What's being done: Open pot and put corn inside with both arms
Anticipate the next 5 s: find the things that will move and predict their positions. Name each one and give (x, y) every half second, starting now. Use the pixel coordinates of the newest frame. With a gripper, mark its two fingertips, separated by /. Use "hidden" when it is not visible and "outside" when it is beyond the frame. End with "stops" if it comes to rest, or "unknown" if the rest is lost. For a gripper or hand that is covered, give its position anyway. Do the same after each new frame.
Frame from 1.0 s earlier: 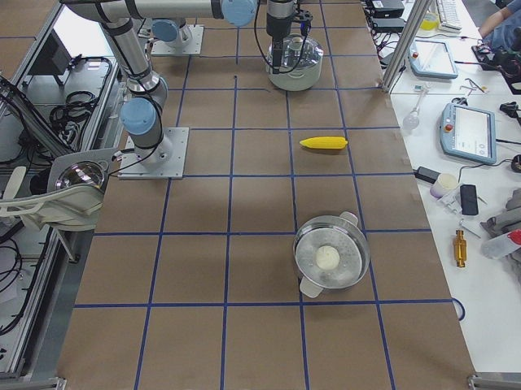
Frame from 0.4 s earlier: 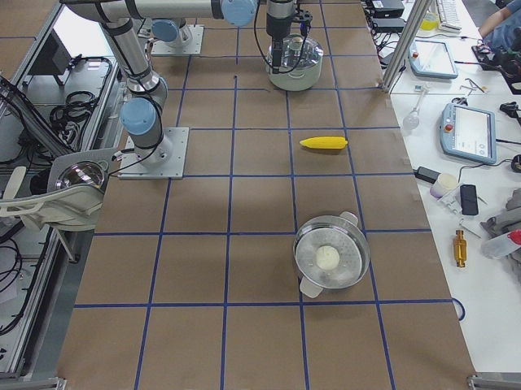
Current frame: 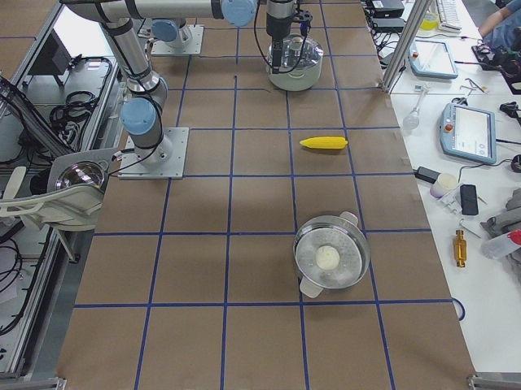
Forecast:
glass pot lid: (297, 50) (297, 50) (297, 50) (297, 50) (297, 50) (297, 50) (297, 50) (297, 50) (297, 50) (298, 38) (299, 18)
left gripper: outside outside outside outside outside (303, 37)/(302, 30) (300, 40)/(299, 33) (300, 42)/(299, 37) (299, 44)/(299, 40) (299, 34)/(299, 30) (299, 14)/(299, 10)
right gripper: (276, 73)/(276, 64) (276, 73)/(276, 64) (276, 73)/(276, 64) (276, 73)/(276, 64) (276, 73)/(276, 64) (279, 79)/(279, 70) (290, 96)/(290, 86) (306, 118)/(306, 108) (323, 140)/(322, 129) (330, 149)/(329, 140) (332, 143)/(332, 135)

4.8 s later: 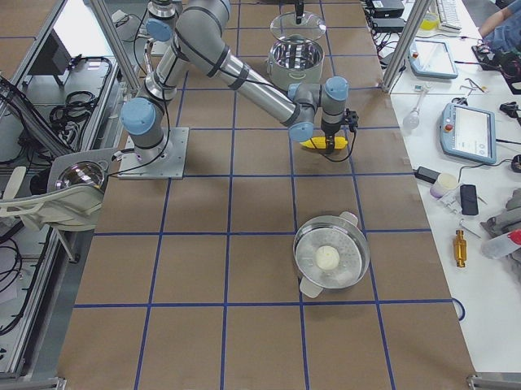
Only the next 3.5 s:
yellow corn cob: (324, 143) (331, 130) (324, 69) (310, 48) (302, 53) (298, 64) stops
glass pot lid: (298, 26) (300, 9) hidden (284, 23) (284, 25) stops
left gripper: (299, 22)/(299, 18) (300, 4)/(300, 2) outside (284, 18)/(284, 15) (284, 20)/(284, 17) stops
right gripper: (330, 149)/(329, 141) (336, 136)/(335, 128) (329, 76)/(328, 69) (315, 53)/(314, 47) (311, 51)/(310, 44) (310, 54)/(309, 45) (304, 62)/(303, 53) (299, 68)/(299, 59)

